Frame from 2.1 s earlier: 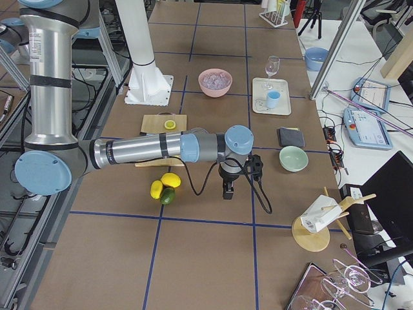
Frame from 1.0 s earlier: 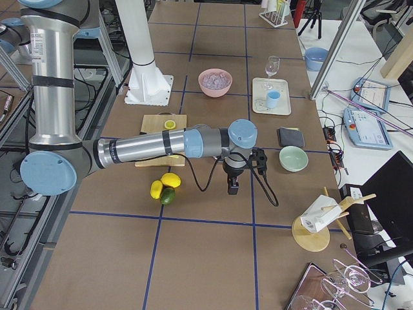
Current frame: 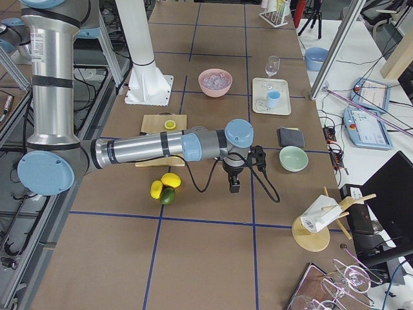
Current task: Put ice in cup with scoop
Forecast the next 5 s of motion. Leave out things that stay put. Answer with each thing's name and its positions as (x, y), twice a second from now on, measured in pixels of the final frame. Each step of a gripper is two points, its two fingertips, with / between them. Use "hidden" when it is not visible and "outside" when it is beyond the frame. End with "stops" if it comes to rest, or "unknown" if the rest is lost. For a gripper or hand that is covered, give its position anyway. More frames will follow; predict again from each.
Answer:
robot's left gripper: outside (236, 15)/(227, 17) (234, 31)/(222, 31) (229, 46)/(216, 45) (225, 63)/(212, 62) (221, 70)/(208, 69) stops
robot's right gripper: (229, 168)/(232, 189) (227, 163)/(231, 184) (226, 161)/(230, 181) (225, 154)/(229, 174) (224, 143)/(226, 161) (212, 136)/(214, 153) (206, 132)/(206, 148) (202, 138)/(202, 153) (200, 143)/(199, 157) (199, 146)/(198, 160) (199, 147)/(198, 161)

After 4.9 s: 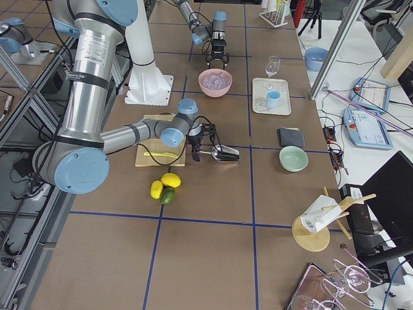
metal scoop: (221, 153) (221, 152) (221, 151) (222, 146) (222, 130) (222, 114) (219, 95) (215, 83) (209, 79) stops
robot's right gripper: (199, 147)/(198, 161) (198, 147)/(198, 160) (199, 150)/(199, 158) (199, 149)/(199, 152) (202, 134)/(202, 137) (200, 118)/(201, 121) (201, 101)/(203, 103) (198, 87)/(200, 90) (193, 83)/(196, 84) (192, 81)/(195, 82) (195, 75)/(198, 77)

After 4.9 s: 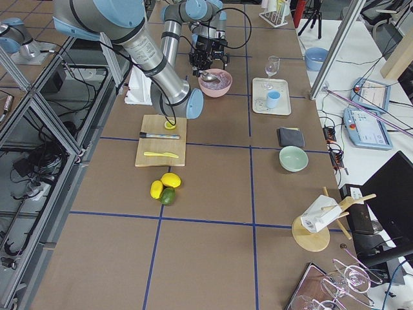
metal scoop: (208, 77) (209, 77) (211, 77) (212, 77) (213, 77) (214, 78) (214, 79) (214, 80) (214, 81) stops
robot's right gripper: (194, 76)/(197, 78) (198, 71)/(202, 73) (201, 70)/(204, 71) (201, 72)/(205, 73) (201, 73)/(204, 74) (202, 75)/(206, 76) (202, 77)/(205, 78) (203, 83)/(206, 84) (203, 90)/(206, 91) (203, 94)/(206, 95) (203, 95)/(206, 97)

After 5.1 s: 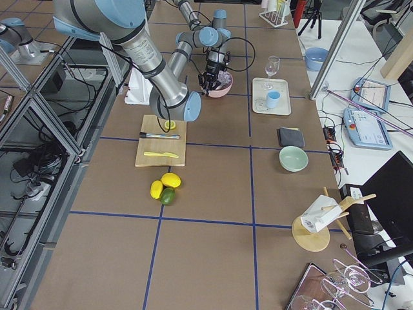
metal scoop: (214, 83) (214, 84) (215, 85) (215, 87) (215, 86) (215, 85) (215, 84) (215, 83) (215, 82) (224, 83) (236, 85)
robot's right gripper: (203, 96)/(206, 97) (202, 98)/(205, 100) (201, 101)/(204, 102) (202, 102)/(205, 103) (201, 101)/(204, 102) (200, 102)/(203, 104) (200, 101)/(203, 102) (200, 99)/(203, 100) (199, 98)/(202, 100) (203, 97)/(206, 99) (216, 98)/(219, 101)

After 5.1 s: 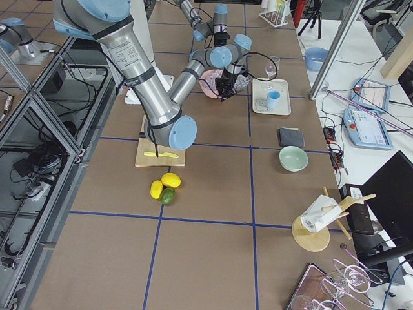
metal scoop: (237, 85) (250, 87) (263, 89) (268, 91) (267, 91) (266, 92) (266, 91) (266, 91) (266, 90) (265, 93) (263, 99)
robot's right gripper: (218, 99)/(221, 101) (238, 102)/(240, 104) (248, 103)/(251, 105) (250, 100)/(253, 102) (249, 99)/(253, 100) (251, 97)/(254, 99) (252, 98)/(255, 99) (253, 96)/(257, 97) (254, 95)/(258, 96) (255, 95)/(259, 96) (252, 101)/(255, 103)

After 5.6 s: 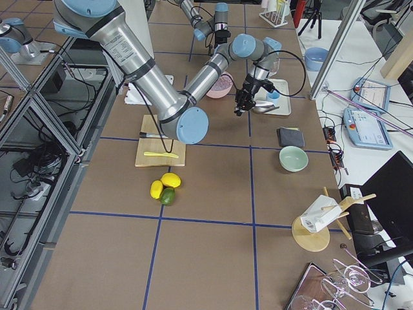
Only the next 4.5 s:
metal scoop: (260, 107) (245, 127) (231, 139) (223, 145) (221, 148) (219, 151) stops
robot's left gripper: (228, 64)/(214, 64) (230, 63)/(216, 62) (237, 58)/(224, 59) (246, 50)/(233, 53) (249, 46)/(237, 49) (249, 45)/(237, 48) (249, 45)/(237, 48) (250, 44)/(238, 47) (252, 34)/(242, 39) (249, 19)/(242, 25)
robot's right gripper: (235, 114)/(237, 117) (219, 134)/(220, 136) (205, 145)/(205, 148) (195, 148)/(194, 151) (193, 150)/(192, 153) (192, 151)/(191, 154) (192, 150)/(191, 154) (194, 144)/(192, 156) (205, 138)/(202, 153) (225, 151)/(221, 167)

